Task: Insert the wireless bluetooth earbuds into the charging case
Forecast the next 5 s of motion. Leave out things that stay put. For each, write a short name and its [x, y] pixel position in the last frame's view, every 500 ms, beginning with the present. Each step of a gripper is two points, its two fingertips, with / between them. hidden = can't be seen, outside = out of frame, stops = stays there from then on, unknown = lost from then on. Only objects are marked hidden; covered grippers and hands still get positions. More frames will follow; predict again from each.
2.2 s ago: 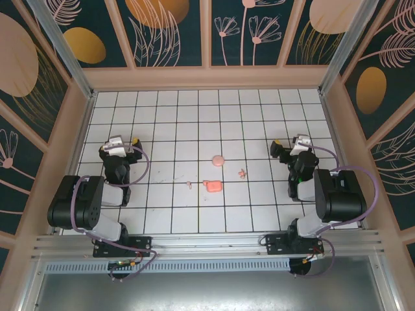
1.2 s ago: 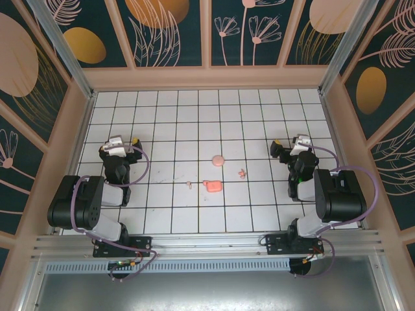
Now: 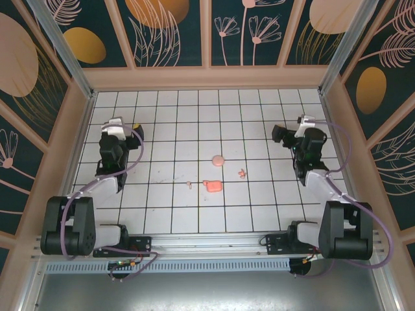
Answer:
coral pink charging case: [214, 187] [214, 187] [214, 187] [214, 187] [215, 187] [216, 187] [217, 180] [216, 170] [212, 161] [207, 151] [204, 146]
robot's left gripper: [115, 128]/[136, 125] [145, 130]/[161, 129] [151, 148]/[165, 146] [153, 150]/[167, 148] [153, 150]/[167, 148] [153, 151]/[167, 148] [154, 151]/[167, 149] [183, 149]/[192, 155] [198, 149]/[206, 159] [199, 144]/[207, 155] [200, 144]/[207, 152]
robot's right gripper: [278, 126]/[300, 129] [245, 147]/[266, 147] [227, 173]/[244, 172] [212, 183]/[229, 181] [209, 188]/[226, 186] [208, 188]/[225, 185] [213, 186]/[227, 184] [215, 159]/[227, 161] [209, 144]/[217, 147] [206, 143]/[212, 147] [202, 145]/[207, 149]

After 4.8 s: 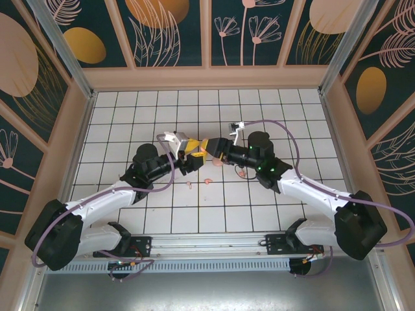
coral pink charging case: [204, 146] [204, 146] [209, 147] [215, 149] [219, 153] [220, 155] [218, 158] [215, 161] [217, 162] stops
robot's left gripper: [199, 143]/[207, 153] [203, 146]/[206, 151] [204, 148]/[206, 151] [213, 150]/[214, 153] [217, 155]/[217, 157] [218, 156]/[217, 160] [212, 149]/[215, 163] [211, 157]/[212, 169] [212, 163]/[212, 167] [215, 162]/[215, 165] [215, 162]/[215, 165]
robot's right gripper: [203, 145]/[209, 148] [201, 145]/[207, 149] [206, 144]/[213, 147] [226, 149]/[232, 138] [224, 163]/[225, 148] [223, 160]/[223, 155] [228, 156]/[228, 152] [219, 165]/[219, 160] [219, 168]/[219, 158] [228, 171]/[228, 158] [224, 169]/[224, 159]

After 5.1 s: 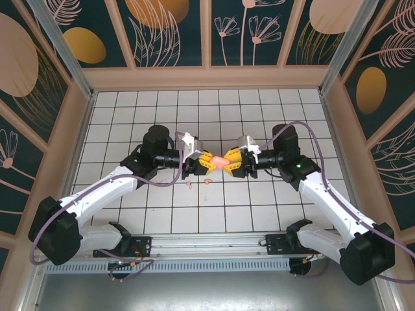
coral pink charging case: [220, 162] [220, 159] [215, 163] [216, 163] [218, 161] [216, 159] [202, 155] [184, 155] [167, 155] [164, 156] [162, 156]
robot's left gripper: [215, 162]/[215, 166] [213, 160]/[214, 171] [213, 163]/[213, 170] [213, 164]/[213, 168] [213, 164]/[213, 167] [215, 163]/[216, 166] [200, 161]/[201, 163] [183, 159]/[184, 160] [166, 161]/[167, 161] [162, 161]/[164, 162] [162, 161]/[164, 161]
robot's right gripper: [224, 168]/[224, 160] [225, 161]/[225, 157] [221, 166]/[221, 162] [220, 166]/[220, 156] [224, 157]/[225, 147] [229, 154]/[232, 144] [245, 150]/[252, 148] [228, 167]/[236, 164] [215, 168]/[219, 160] [209, 176]/[210, 166] [208, 184]/[207, 175]

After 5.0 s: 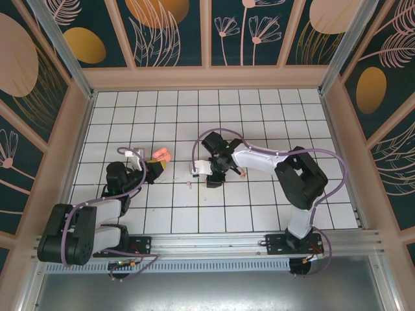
coral pink charging case: [162, 155] [162, 156] [162, 156] [162, 155] [169, 152] [195, 149] [205, 150] [207, 147] stops
coral pink earbud: [208, 181] hidden hidden hidden [209, 154] [216, 144] [220, 142] [220, 141] [213, 146] [208, 147] [205, 146]
robot's left gripper: [162, 161]/[164, 161] [162, 162]/[164, 162] [162, 162]/[164, 163] [162, 161]/[164, 161] [169, 157]/[170, 159] [193, 152]/[194, 155] [202, 154]/[204, 157] [204, 151]/[206, 154] stops
robot's right gripper: [208, 184]/[207, 175] [208, 186]/[207, 178] [209, 185]/[208, 178] [207, 183]/[207, 179] [208, 158]/[209, 155] [216, 147]/[217, 143] [219, 145]/[221, 141] [218, 144]/[220, 140] [211, 149]/[212, 145] [207, 150]/[208, 146] [204, 149]/[205, 145]

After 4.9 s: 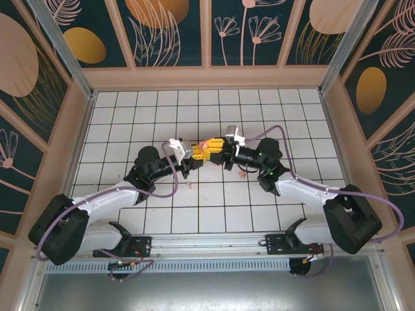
coral pink charging case: [207, 146] [207, 146] [206, 141] [192, 138] [185, 142] stops
coral pink earbud: [205, 146] [204, 144] [206, 144] [215, 150] hidden hidden hidden hidden hidden hidden [230, 188]
robot's left gripper: [206, 151]/[207, 154] [206, 150]/[207, 153] [204, 146]/[206, 149] [190, 143]/[193, 145] [183, 147]/[185, 149] [181, 148]/[184, 150] stops
robot's right gripper: [204, 149]/[205, 145] [203, 148]/[204, 144] [205, 147]/[207, 143] [213, 152]/[215, 150] [221, 178]/[225, 178] [226, 190]/[231, 190] [223, 188]/[234, 187] [226, 191]/[233, 191] [230, 192]/[236, 192] [235, 191]/[239, 192] [234, 182]/[239, 182]

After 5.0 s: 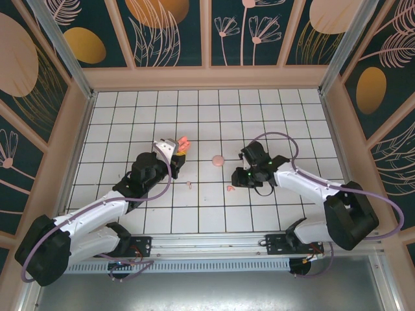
robot's right gripper: [234, 182]/[239, 182] [234, 187]/[239, 186] [233, 189]/[237, 188] [230, 188]/[236, 186] [226, 181]/[232, 177] [229, 188]/[229, 178] [231, 188]/[229, 180] [228, 187]/[227, 182] [226, 189]/[225, 185] [221, 183]/[221, 175] [220, 189]/[220, 180]

